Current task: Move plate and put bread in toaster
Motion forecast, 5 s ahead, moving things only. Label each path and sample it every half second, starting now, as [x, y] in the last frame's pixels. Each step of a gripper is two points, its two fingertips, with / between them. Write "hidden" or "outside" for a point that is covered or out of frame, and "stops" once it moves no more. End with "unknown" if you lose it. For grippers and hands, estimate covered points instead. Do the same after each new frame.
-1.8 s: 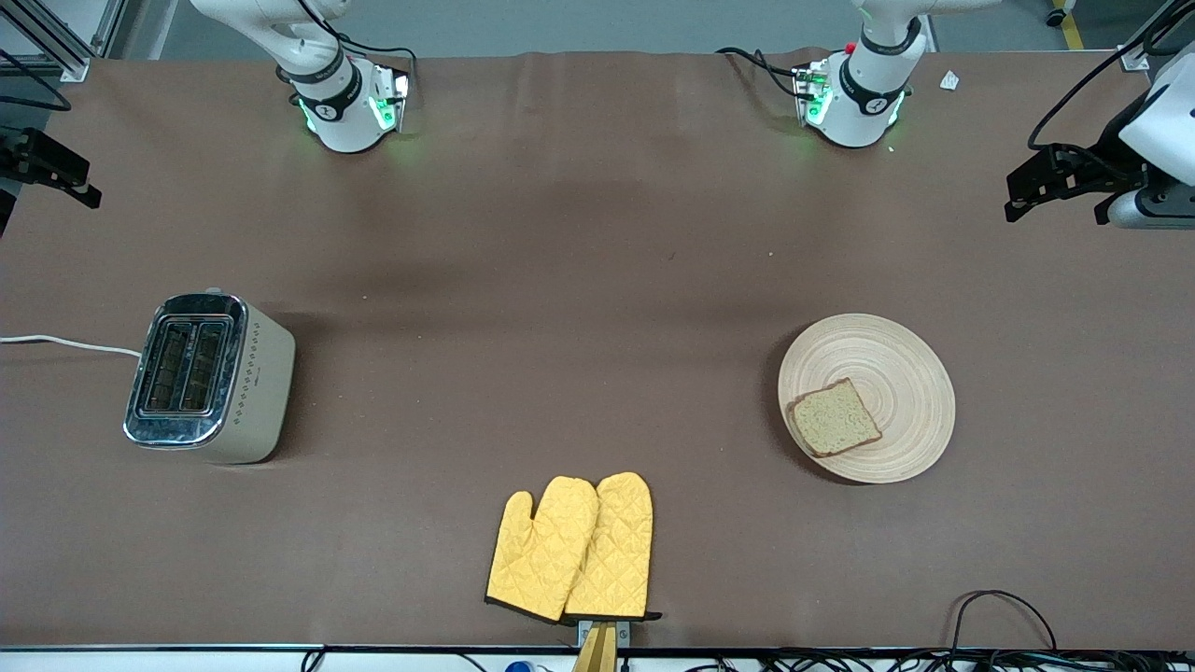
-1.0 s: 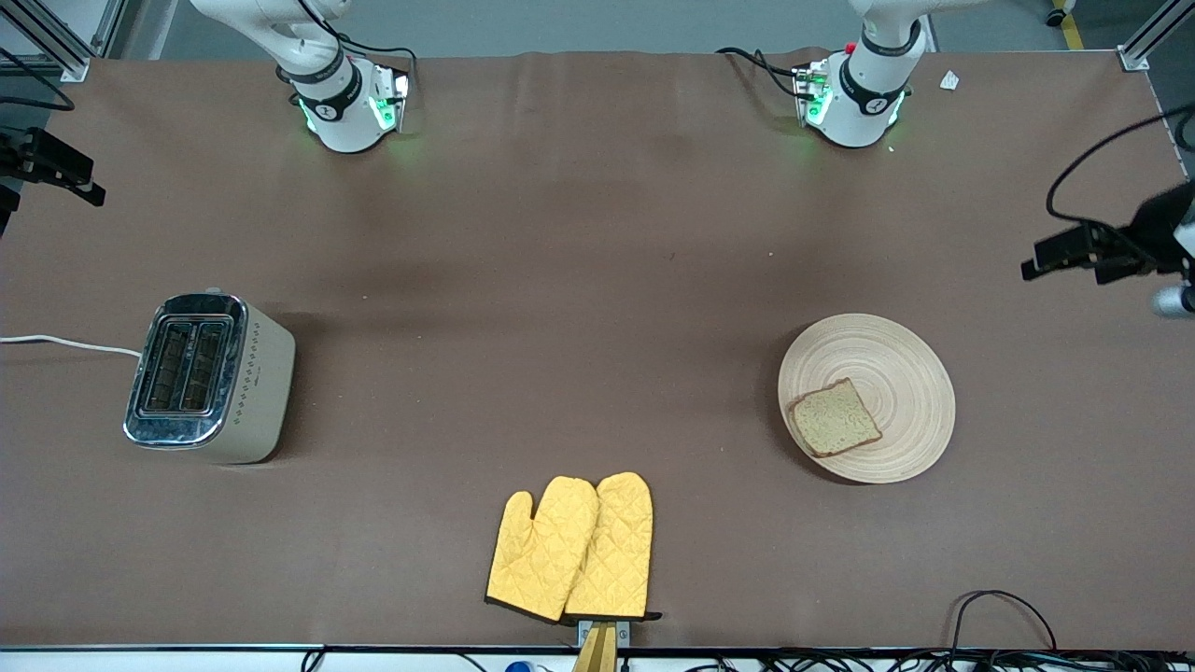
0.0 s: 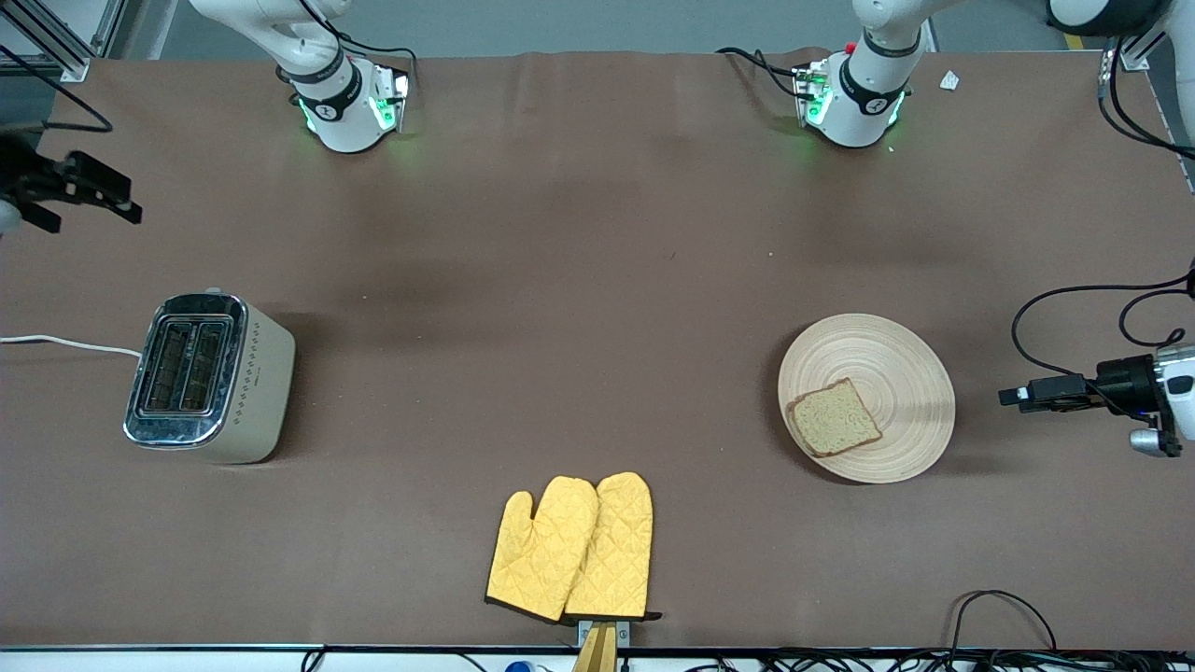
round wooden plate: [866, 398] [866, 398] [866, 398] [864, 398] [792, 383] [719, 368] [597, 348] [559, 350] stops
slice of bread: [835, 418] [835, 418] [835, 418] [831, 420] [753, 402] [674, 384] [552, 367] [519, 367] stops
robot's left gripper: [1002, 399]/[1020, 407] [957, 402]/[964, 409] [944, 401]/[949, 406] [938, 402]/[939, 404] [887, 407]/[888, 409] [799, 387]/[800, 389] [676, 367]/[678, 369] [628, 359]/[630, 360] [625, 364]/[629, 367] [685, 411]/[707, 421] [774, 429]/[811, 441]
robot's right gripper: [63, 226]/[137, 217] [163, 290]/[224, 281] [273, 328]/[329, 324] [317, 363]/[368, 362] [328, 372]/[378, 372] [338, 376]/[387, 376] [333, 377]/[382, 377] [328, 382]/[376, 380] [351, 374]/[399, 369] [413, 371]/[463, 364] [419, 373]/[469, 365]

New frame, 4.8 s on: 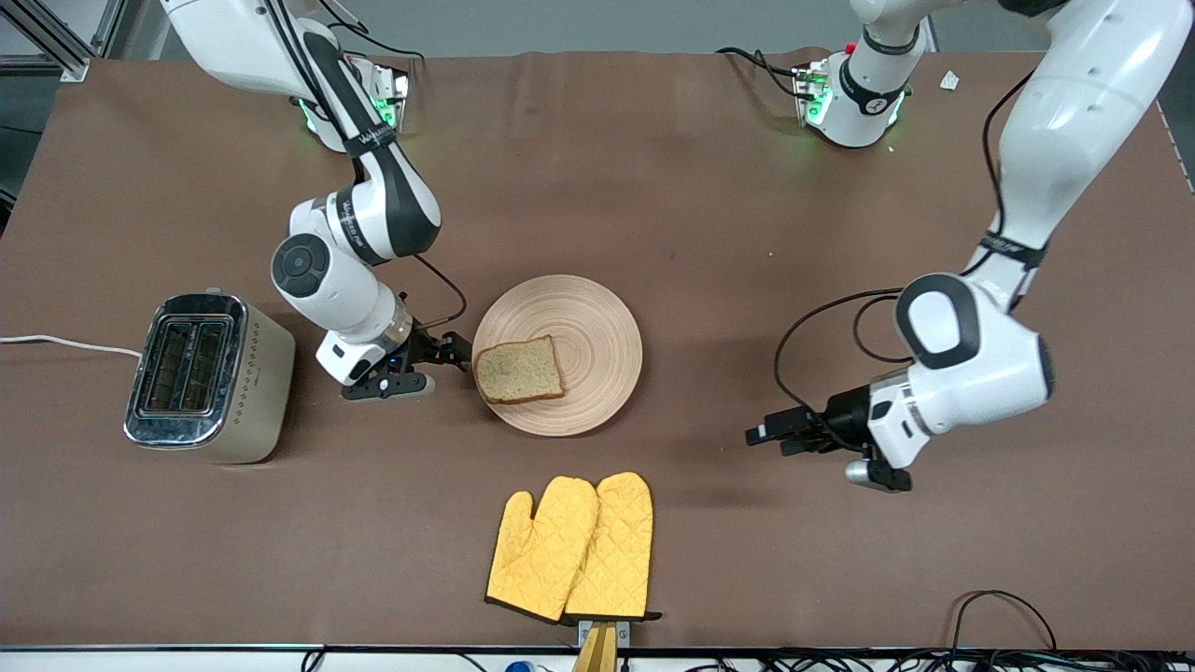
slice of bread: [521, 370] [521, 370] [521, 370] [521, 370] [522, 370] [523, 370] [485, 357] [334, 339] [191, 327] [140, 331] [140, 346]
robot's left gripper: [748, 438]/[780, 449] [876, 385]/[925, 397] [980, 313]/[1050, 322] [1021, 252]/[1101, 254] [1028, 203]/[1108, 202] [1012, 195]/[1094, 196] stops
robot's right gripper: [413, 373]/[463, 366] [433, 375]/[479, 367] [447, 378]/[482, 371] [465, 376]/[494, 370] [473, 379]/[493, 375] [482, 377]/[484, 377] [465, 355]/[467, 355] [312, 337]/[314, 337] [112, 315]/[114, 315] [85, 322]/[87, 322] [81, 340]/[84, 340]

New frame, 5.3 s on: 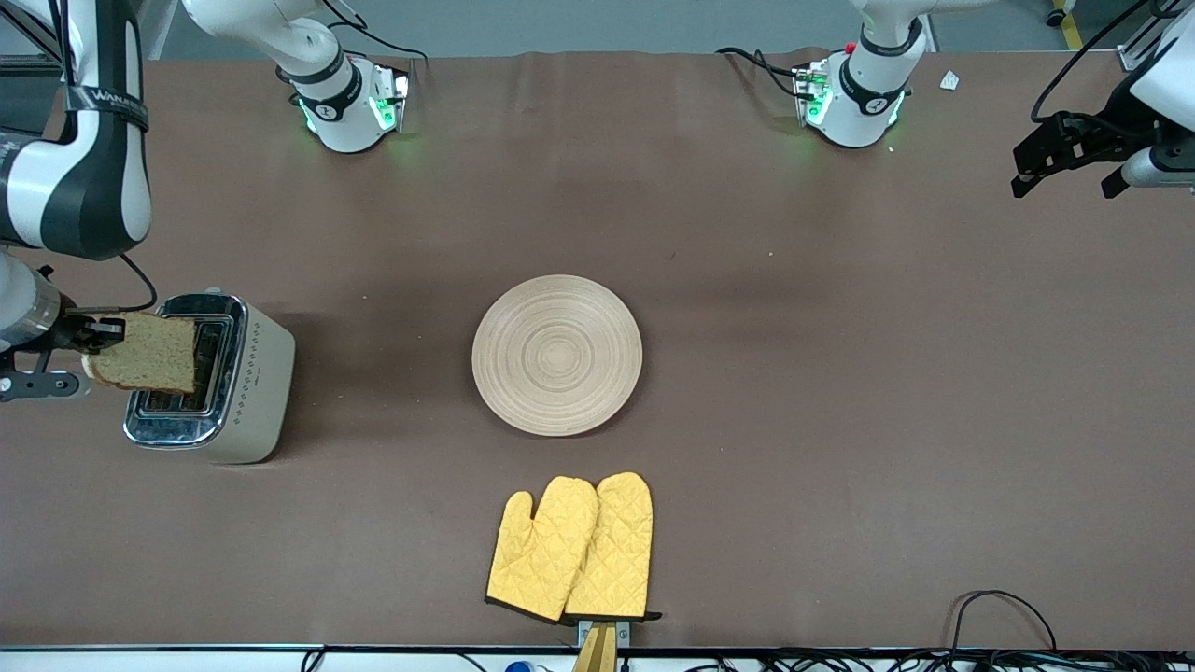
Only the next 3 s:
slice of bread: [144, 353] [154, 359] [175, 373] [190, 360] [200, 368] stops
robot's right gripper: [90, 347]/[93, 347] [102, 354]/[105, 354] [130, 369]/[132, 369] [117, 377]/[156, 377] [49, 320]/[118, 325] [57, 247]/[129, 248] [69, 250]/[143, 250]

